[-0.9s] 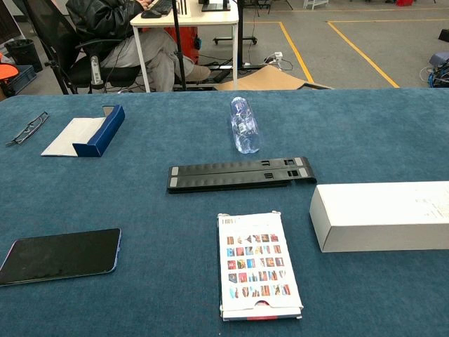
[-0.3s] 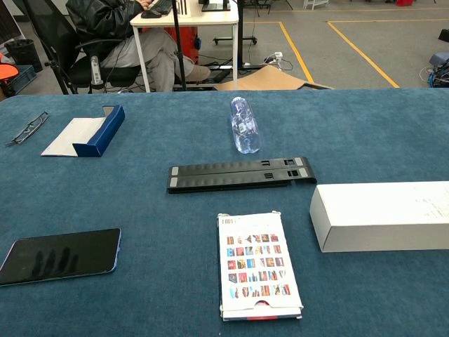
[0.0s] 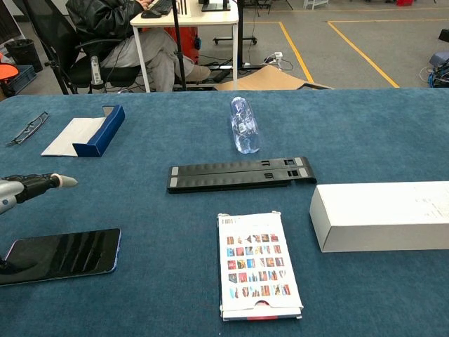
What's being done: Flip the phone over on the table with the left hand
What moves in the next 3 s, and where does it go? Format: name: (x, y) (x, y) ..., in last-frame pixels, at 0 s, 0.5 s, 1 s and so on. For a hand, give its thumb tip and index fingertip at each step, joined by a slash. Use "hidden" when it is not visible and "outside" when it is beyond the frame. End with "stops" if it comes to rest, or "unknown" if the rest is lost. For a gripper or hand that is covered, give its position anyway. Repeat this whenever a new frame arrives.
light blue smartphone: (62, 256) (62, 256) (62, 255) (56, 241) (52, 238) (80, 209) (80, 209)
five-fingered robot hand: (34, 263)/(76, 183) (50, 281)/(91, 205) (58, 282)/(92, 211) (47, 249)/(82, 227) (45, 238)/(76, 227) (74, 166)/(105, 140) outside

